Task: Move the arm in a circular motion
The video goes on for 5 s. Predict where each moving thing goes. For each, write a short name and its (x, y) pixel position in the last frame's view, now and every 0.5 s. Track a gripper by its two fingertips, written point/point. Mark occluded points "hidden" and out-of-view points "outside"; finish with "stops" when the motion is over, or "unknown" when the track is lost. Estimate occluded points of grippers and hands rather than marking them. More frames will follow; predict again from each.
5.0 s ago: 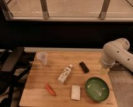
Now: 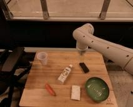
robot's right gripper: (82, 63)/(79, 53) (81, 63)/(78, 53) (80, 63)/(78, 53) (80, 63)/(77, 53) (80, 63)/(77, 53) (84, 61)/(83, 51) (93, 60)/(91, 50) (89, 61)/(87, 51) (85, 62)/(84, 52) (83, 63)/(82, 53) (81, 64)/(80, 53)

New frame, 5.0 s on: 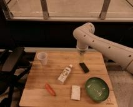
robot's right gripper: (81, 64)/(80, 53) (79, 66)/(76, 56) (76, 74)/(72, 63) (81, 72)/(76, 61) (85, 66)/(80, 57) (84, 65)/(80, 56) (82, 65)/(78, 56) (81, 65)/(77, 55) (72, 64)/(67, 55) (65, 65)/(60, 56) (71, 65)/(66, 56)

